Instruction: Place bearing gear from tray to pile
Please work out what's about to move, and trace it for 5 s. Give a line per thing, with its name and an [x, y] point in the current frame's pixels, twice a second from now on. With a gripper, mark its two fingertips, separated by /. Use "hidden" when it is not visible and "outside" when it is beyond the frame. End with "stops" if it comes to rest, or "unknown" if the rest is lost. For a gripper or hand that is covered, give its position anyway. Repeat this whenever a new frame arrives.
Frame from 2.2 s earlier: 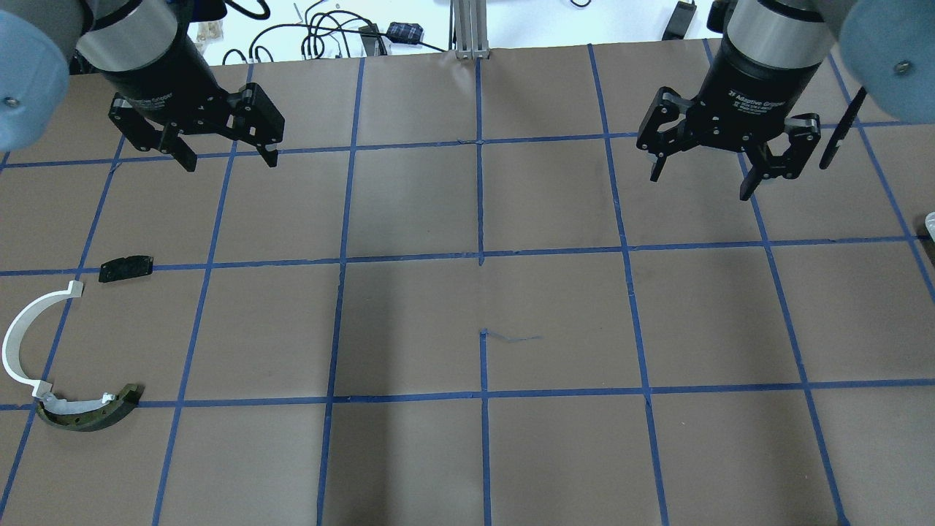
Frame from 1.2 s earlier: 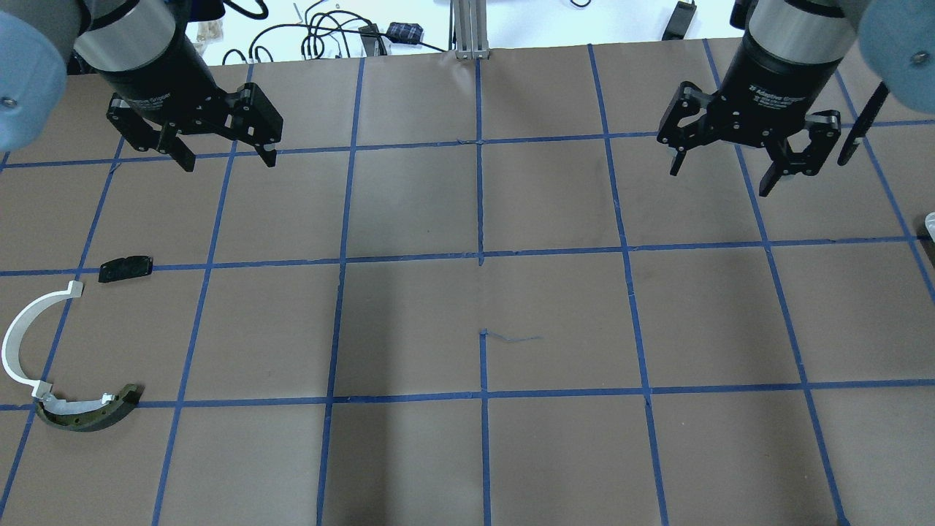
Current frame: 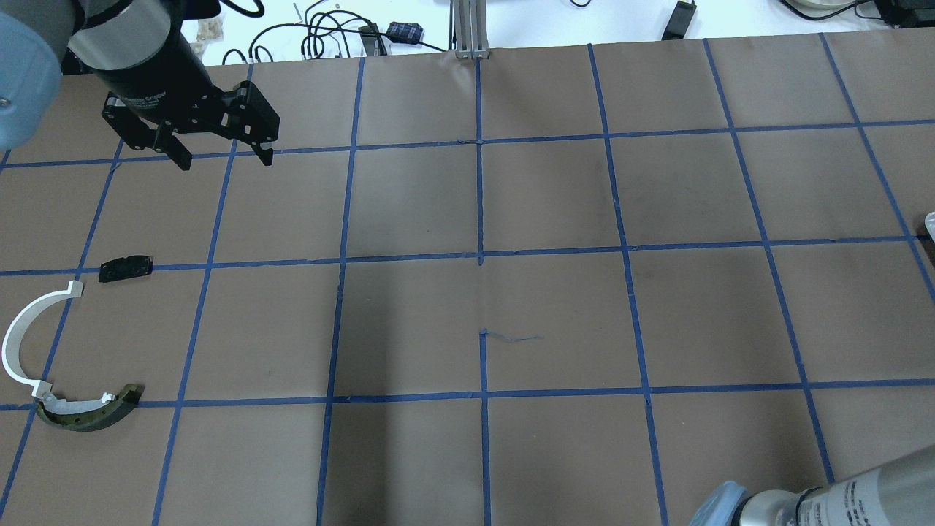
small black bearing gear: hidden hidden hidden hidden hidden hidden hidden hidden [714, 189] [539, 244] [478, 286]
robot's right gripper: outside outside outside outside outside outside outside [934, 210]/outside [708, 189]/[723, 194] [528, 247]/[541, 252] [467, 295]/[479, 301]

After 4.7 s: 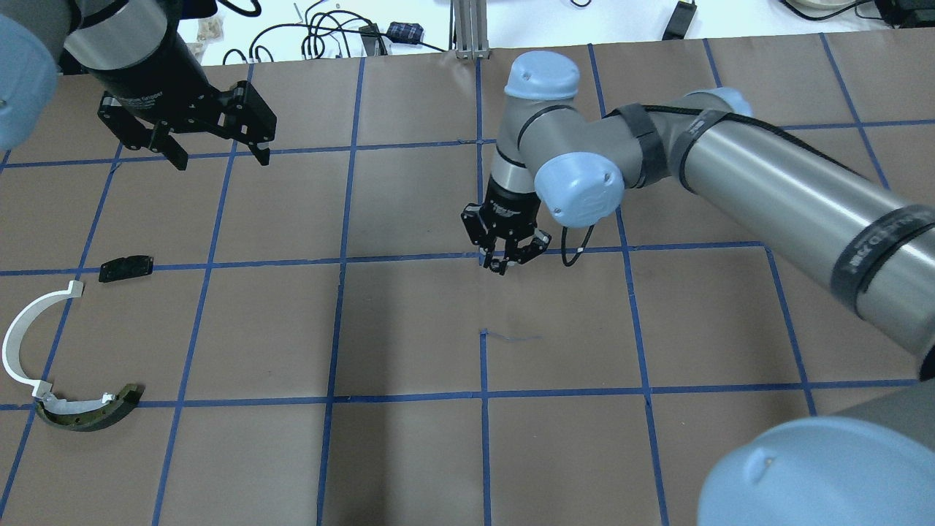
small black bearing gear: [495, 266] [470, 295] [467, 298] [467, 298] [467, 298] hidden hidden hidden [459, 286] [401, 267] [268, 261]
robot's left gripper: [188, 164]/[264, 159] [187, 164]/[263, 159] [198, 171]/[273, 165] [295, 199]/[363, 194] [401, 236]/[460, 229] [450, 277]/[504, 271] [455, 297]/[506, 293] [450, 301]/[499, 298] [463, 298]/[479, 297] [408, 266]/[422, 266] [248, 242]/[261, 244]
robot's right gripper: [494, 268]/[506, 274] [463, 296]/[477, 303] [481, 240]/[520, 259] [648, 164]/[703, 183] [832, 160]/[897, 171] outside outside outside outside outside outside

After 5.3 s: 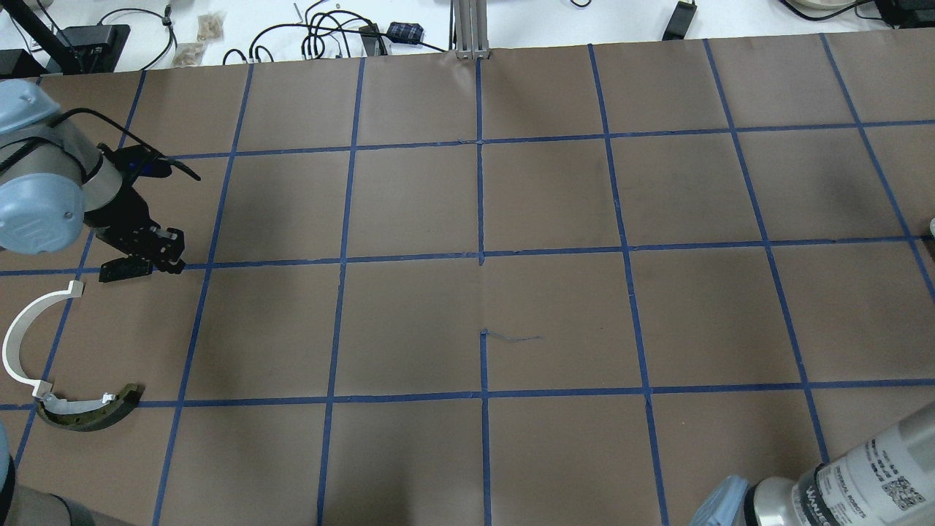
small black bearing gear: [171, 267] [136, 292] [133, 302] [133, 302] [133, 302] [133, 302] [133, 302] hidden hidden hidden hidden
small black bearing gear: hidden [810, 187] [613, 217] [492, 266] [463, 289] [459, 295] [459, 295] [459, 295] [459, 295] [457, 294] [452, 291]
robot's left gripper: [168, 267]/[180, 269] [129, 290]/[140, 291] [116, 299]/[139, 300] [83, 268]/[130, 268] [142, 233]/[195, 227] [273, 230]/[328, 220] [381, 265]/[434, 257] [424, 290]/[474, 282] [432, 294]/[481, 288] [441, 294]/[473, 291] [444, 291]/[461, 290]
robot's right gripper: outside [814, 180]/[830, 185] [591, 213]/[605, 219] [481, 273]/[494, 278] [453, 283]/[479, 293] [515, 205]/[566, 224] [642, 163]/[707, 171] [689, 140]/[767, 150] [681, 147]/[760, 156] [668, 164]/[745, 172] [666, 164]/[744, 172]

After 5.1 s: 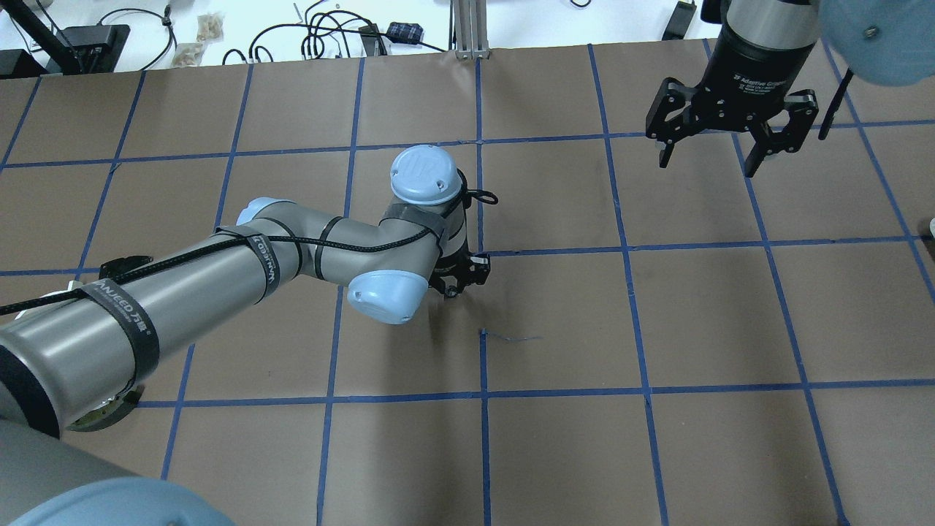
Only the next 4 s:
small black bearing gear: [451, 291] [383, 266] [269, 278] [151, 292] [155, 304] stops
robot's left gripper: [442, 289]/[458, 288] [343, 263]/[360, 263] [181, 274]/[197, 275] [145, 291]/[160, 293] [145, 293]/[161, 295] [128, 258]/[178, 264] [206, 204]/[269, 200] [234, 181]/[306, 178] [217, 181]/[293, 180]
robot's right gripper: [666, 164]/[745, 173] [668, 167]/[748, 176] [669, 189]/[750, 198] [670, 190]/[750, 195] [670, 189]/[750, 192] [665, 189]/[744, 190] stops

